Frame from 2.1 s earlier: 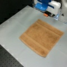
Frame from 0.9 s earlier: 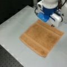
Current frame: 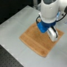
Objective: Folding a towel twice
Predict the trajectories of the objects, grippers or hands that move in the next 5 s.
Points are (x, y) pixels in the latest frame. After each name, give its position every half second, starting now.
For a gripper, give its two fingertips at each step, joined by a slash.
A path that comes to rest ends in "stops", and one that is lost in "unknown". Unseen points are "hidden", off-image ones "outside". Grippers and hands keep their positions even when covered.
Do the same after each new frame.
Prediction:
gripper: (46, 30)/(50, 38) (46, 36)/(50, 44) (44, 40)/(49, 49) (43, 44)/(47, 53) (43, 48)/(46, 57) (43, 50)/(45, 59) (43, 51)/(45, 60) (42, 51)/(44, 60) (43, 53)/(44, 56) (43, 54)/(43, 55) (45, 52)/(45, 53)

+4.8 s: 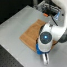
brown towel: (42, 38) (42, 37) (42, 35) (43, 33) (44, 31) (46, 29) (46, 29) (47, 31) (47, 31) (47, 31) (46, 30)
gripper: (44, 54)/(44, 54) (44, 51)/(45, 52) (45, 46)/(45, 46) (49, 40)/(49, 40) (55, 31)/(56, 31) (57, 23)/(57, 23) (59, 25)/(59, 25) (59, 33)/(59, 33) (60, 34)/(60, 35) (59, 32)/(59, 33) (58, 31)/(58, 31)

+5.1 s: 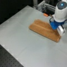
gripper: (58, 31)/(58, 31) (57, 30)/(59, 34) (59, 26)/(62, 32) (60, 26)/(63, 32) (58, 33)/(62, 40) (54, 33)/(58, 41) (54, 38)/(58, 45) (55, 38)/(59, 45) (54, 38)/(59, 45) stops

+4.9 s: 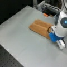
brown towel: (46, 30) (46, 30) (46, 30) (46, 31) (46, 30) (46, 29) (45, 28) (44, 27) (43, 27) (42, 26) (41, 25)
gripper: (54, 38)/(58, 45) (54, 38)/(58, 45) (54, 38)/(57, 44) (55, 40)/(55, 41) (55, 39)/(56, 40) (54, 35)/(55, 36) (52, 32)/(53, 32) (50, 30)/(51, 30) (45, 27)/(46, 28) (41, 26)/(42, 27) (38, 26)/(39, 26)

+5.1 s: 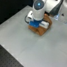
brown towel: (41, 25) (39, 25) (38, 25) (37, 25) (37, 25) (37, 25) (38, 25) stops
gripper: (37, 26)/(38, 26) (35, 26)/(35, 26) (32, 26)/(33, 27) (30, 27)/(31, 27) (30, 27)/(30, 27) (27, 26)/(31, 28) (25, 26)/(32, 28) (25, 25)/(32, 27) (25, 23)/(32, 25) (25, 22)/(32, 24) (27, 20)/(35, 22)

